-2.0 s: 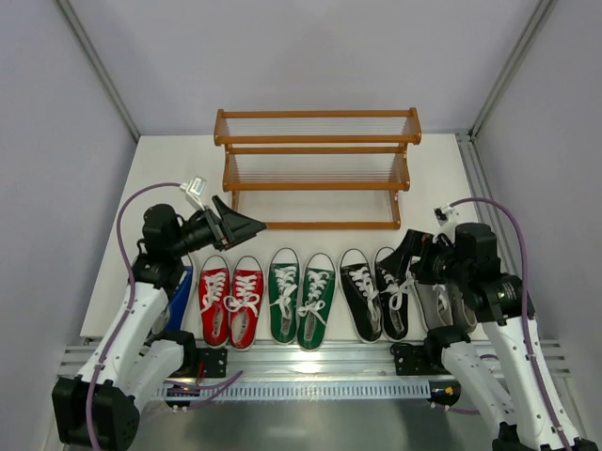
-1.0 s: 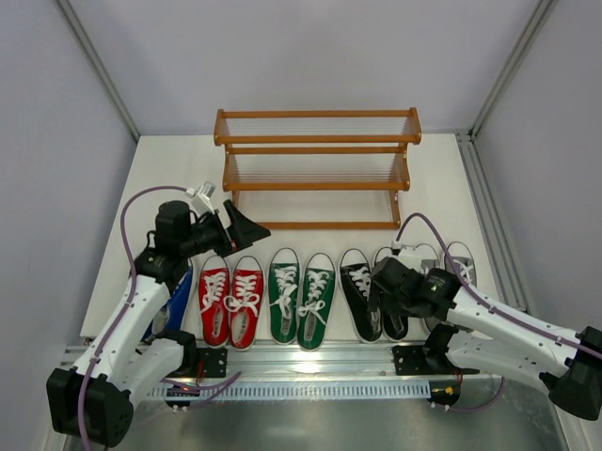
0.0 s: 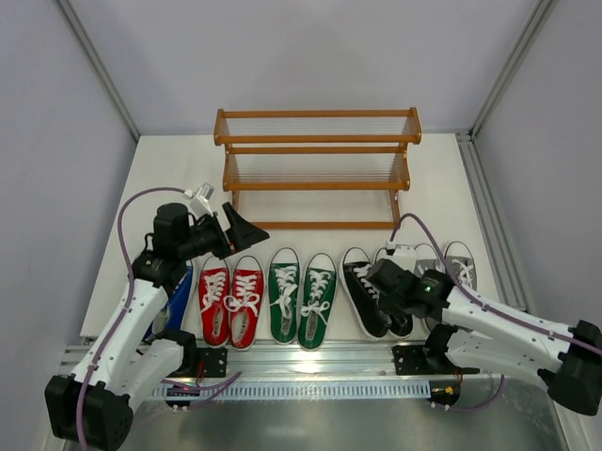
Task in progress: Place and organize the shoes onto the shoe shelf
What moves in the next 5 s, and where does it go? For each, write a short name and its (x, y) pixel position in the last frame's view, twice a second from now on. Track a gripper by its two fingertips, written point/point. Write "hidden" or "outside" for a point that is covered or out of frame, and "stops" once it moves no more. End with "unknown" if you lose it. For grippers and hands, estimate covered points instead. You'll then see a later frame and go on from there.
black sneaker: (364, 292) (364, 272) (334, 243) (338, 218) (331, 200) (337, 196) (343, 194) stops
black sneaker: (393, 292) (395, 274) (368, 240) (368, 216) (362, 199) (367, 196) (372, 193) stops
robot's left gripper: (251, 244)/(268, 235) (249, 244)/(266, 236) (246, 246)/(263, 238) (244, 246)/(263, 239) (243, 248)/(261, 241) (242, 248)/(261, 241) (242, 248)/(260, 242) (242, 248)/(260, 242) (242, 248)/(260, 242) (237, 247)/(257, 240) (205, 231)/(230, 220)
robot's right gripper: (383, 304)/(384, 304) (386, 288)/(387, 288) (355, 250)/(356, 250) (356, 226)/(357, 226) (350, 207)/(351, 207) (354, 204)/(355, 204) (360, 201)/(361, 201) (360, 201)/(361, 201) (347, 195)/(368, 197) (351, 188)/(381, 194) (342, 237)/(374, 239)

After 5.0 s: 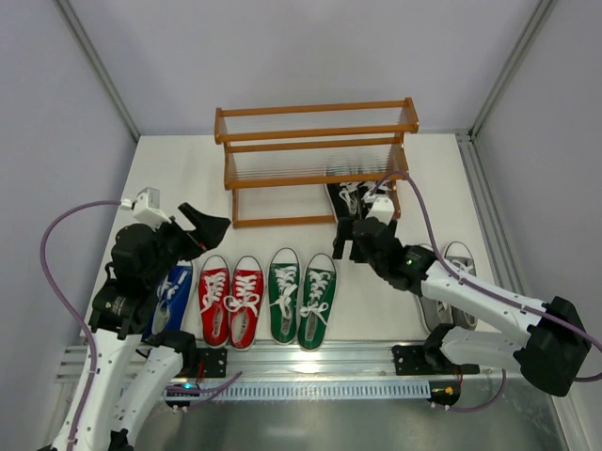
green sneaker: (283, 296) (283, 296) (283, 296) (283, 296) (284, 296) (285, 296) (281, 290) (267, 258) (271, 228) (272, 216) (269, 203)
green sneaker: (317, 302) (317, 302) (317, 302) (317, 302) (317, 302) (316, 301) (312, 296) (298, 262) (301, 230) (303, 219) (299, 206)
robot's left gripper: (204, 231)/(229, 219) (211, 243)/(235, 232) (245, 261)/(271, 258) (276, 286)/(308, 292) (287, 291)/(319, 296) (300, 296)/(307, 297) (297, 294)/(297, 294) (287, 255)/(287, 255) (289, 227)/(289, 227) (290, 211)/(290, 211) (284, 198)/(284, 198)
robot's right gripper: (337, 241)/(369, 243) (290, 284)/(323, 283) (325, 271)/(360, 280) (386, 250)/(414, 271) (384, 254)/(414, 274) (388, 256)/(418, 275) (389, 255)/(418, 275) (392, 255)/(421, 275) (394, 258)/(423, 277) (396, 262)/(425, 280) (396, 266)/(426, 284)

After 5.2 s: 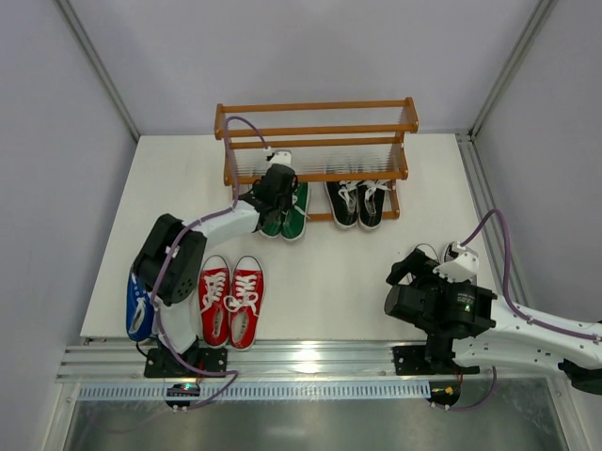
green sneaker: (268, 198) (269, 190) (267, 182) stops
green sneaker: (297, 201) (297, 193) (295, 185) stops
robot's left gripper: (284, 195)/(284, 195) (286, 186)/(286, 186) (280, 178)/(287, 179) (262, 171)/(292, 173) (245, 167)/(277, 161) (253, 223)/(284, 220) (271, 249)/(300, 250) (276, 264)/(301, 268) (274, 274)/(298, 278) stops
robot's right gripper: (396, 266)/(426, 284) (396, 266)/(426, 284) (396, 267)/(426, 285) (395, 269)/(427, 285) (385, 267)/(417, 279) (388, 268)/(420, 282) (435, 231)/(469, 247) (440, 244)/(472, 261) (441, 261)/(467, 286) (436, 275)/(458, 301) (440, 282)/(440, 282)

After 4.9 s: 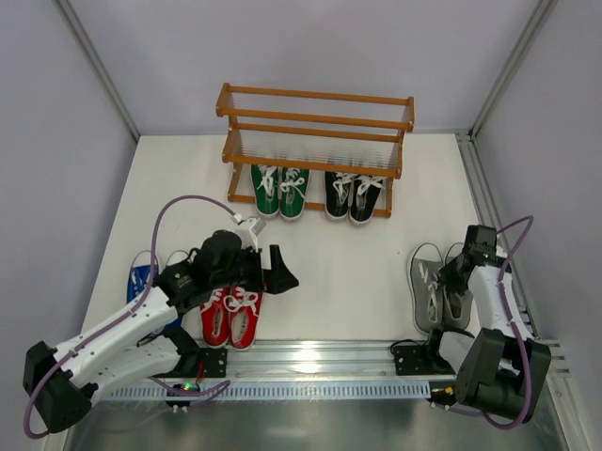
grey sneaker: (427, 288) (415, 284) (399, 281) (394, 280) (393, 280) (395, 279) (395, 266) (370, 225) (344, 191) (335, 169) (330, 147)
grey sneaker: (458, 288) (445, 288) (429, 289) (426, 289) (425, 289) (426, 289) (427, 275) (403, 226) (377, 189) (367, 166) (363, 146)
robot's left gripper: (273, 278)/(297, 282) (271, 277)/(297, 280) (271, 277)/(297, 279) (270, 276)/(297, 279) (269, 274)/(295, 277) (268, 276)/(294, 278) (265, 274)/(292, 276) (259, 266)/(287, 267) (249, 266)/(278, 267) (246, 267)/(276, 267) (243, 269)/(272, 269)
robot's right gripper: (440, 282)/(441, 283) (418, 278)/(418, 279) (406, 269)/(418, 283) (396, 278)/(413, 291) (395, 282)/(410, 290) (407, 287)/(409, 288) (414, 272)/(417, 273) (384, 219)/(387, 219) (359, 184)/(361, 184) (350, 164)/(352, 164) (343, 138)/(345, 138)

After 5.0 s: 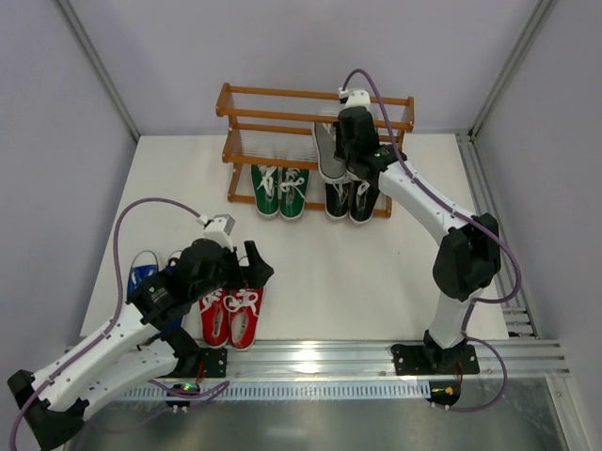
red sneaker: (214, 302) (214, 302) (214, 302) (214, 302) (214, 302) (214, 302) (214, 302) (216, 301) (228, 286) (247, 256) (264, 202)
red sneaker: (245, 303) (245, 303) (245, 303) (245, 303) (245, 303) (245, 303) (246, 303) (247, 303) (259, 288) (278, 260) (296, 207)
robot's left gripper: (243, 269)/(272, 269) (240, 269)/(270, 270) (238, 271)/(267, 271) (236, 265)/(267, 264) (231, 285)/(265, 283) (213, 300)/(248, 294) (214, 308)/(248, 303) (230, 310)/(247, 309) (237, 309)/(237, 309) (262, 267)/(263, 267) (290, 204)/(290, 204)
robot's right gripper: (344, 140)/(346, 140) (354, 138)/(356, 138) (350, 140)/(363, 140) (358, 139)/(388, 143) (368, 214)/(400, 217) (359, 245)/(388, 246) (356, 245)/(385, 246) (356, 250)/(384, 250) (358, 251)/(384, 251) (371, 250)/(399, 252) (383, 250)/(413, 252)

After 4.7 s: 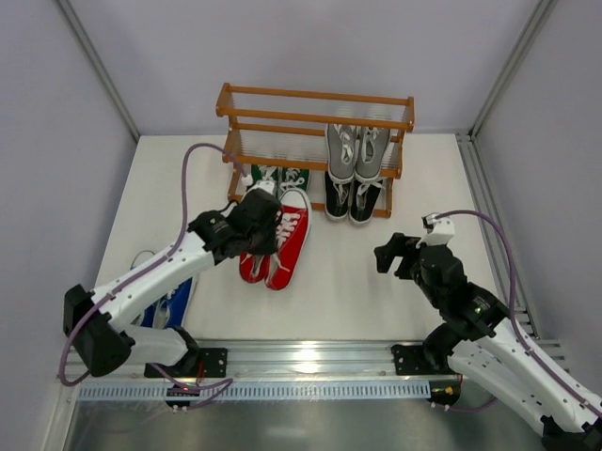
red sneaker: (257, 235) (268, 180) (258, 157) (256, 150) (254, 147) (253, 145) (253, 145) (253, 144) (253, 143) (254, 141) (255, 138)
red sneaker: (289, 239) (300, 186) (287, 161) (283, 155) (282, 152) (283, 150) (283, 149) (283, 149) (283, 148) (283, 145) (284, 143)
robot's left gripper: (274, 245)/(274, 245) (286, 191)/(287, 191) (273, 169)/(273, 169) (270, 157)/(271, 157) (270, 153)/(270, 153) (254, 128)/(277, 128) (250, 130)/(275, 131) (256, 152)/(273, 155) (265, 152)/(265, 152) (266, 143)/(266, 143) (267, 140)/(267, 140)
robot's right gripper: (376, 249)/(405, 252) (387, 251)/(417, 253) stops

